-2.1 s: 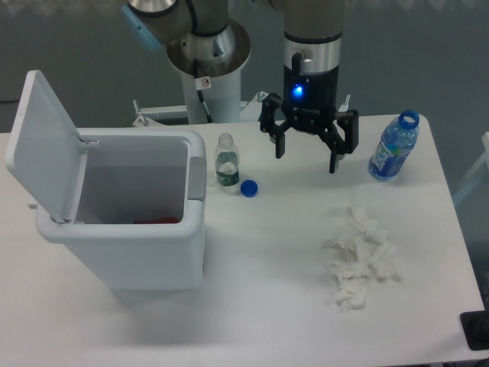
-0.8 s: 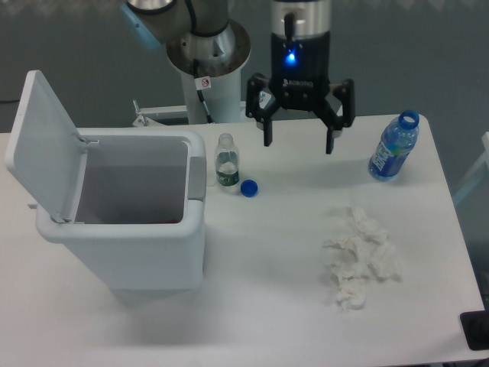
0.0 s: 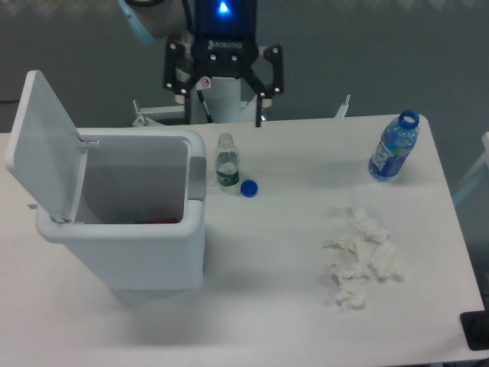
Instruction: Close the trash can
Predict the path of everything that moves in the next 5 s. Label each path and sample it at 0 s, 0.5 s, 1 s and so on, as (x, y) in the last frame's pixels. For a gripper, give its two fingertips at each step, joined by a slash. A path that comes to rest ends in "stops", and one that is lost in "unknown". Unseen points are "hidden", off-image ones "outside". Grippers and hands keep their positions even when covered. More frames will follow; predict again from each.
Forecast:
white trash can lid: (47, 148) (47, 148) (47, 148) (47, 148) (47, 148) (47, 148) (47, 148) (50, 148) (59, 148) (80, 152) (96, 159)
gripper: (252, 124)/(188, 121) (186, 126)/(120, 115) (137, 90)/(64, 69) (47, 74)/outside outside outside outside outside outside (46, 140)/outside (81, 150)/(19, 124)

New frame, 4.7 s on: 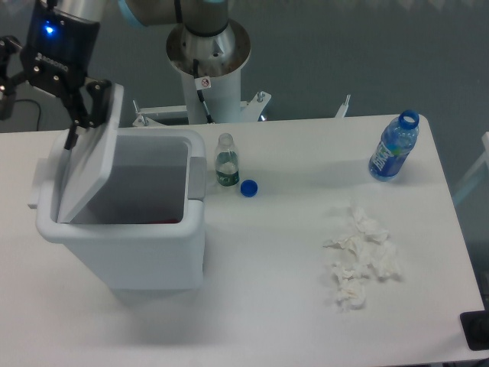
white trash can lid: (89, 155) (100, 162) (111, 168) (116, 172) (119, 176) (120, 179) stops
gripper: (69, 146)/(6, 118) (99, 153)/(37, 130) (130, 163)/(70, 144) (146, 167)/(87, 149) (161, 178)/(103, 162) (167, 184)/(110, 169) (171, 189)/(114, 174) (173, 189)/(117, 174) stops

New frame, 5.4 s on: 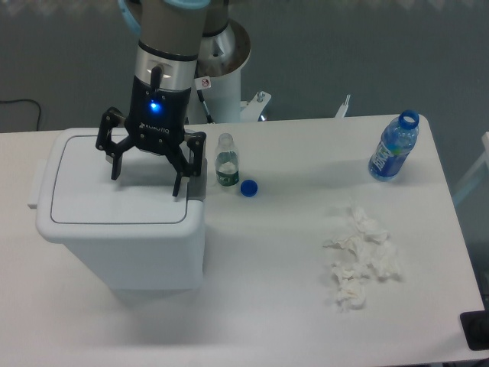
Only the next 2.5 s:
gripper: (174, 192)/(118, 177) (174, 191)/(118, 176) (171, 186)/(115, 170) (243, 174)/(184, 164) (333, 171)/(277, 162) (395, 162)/(343, 151)

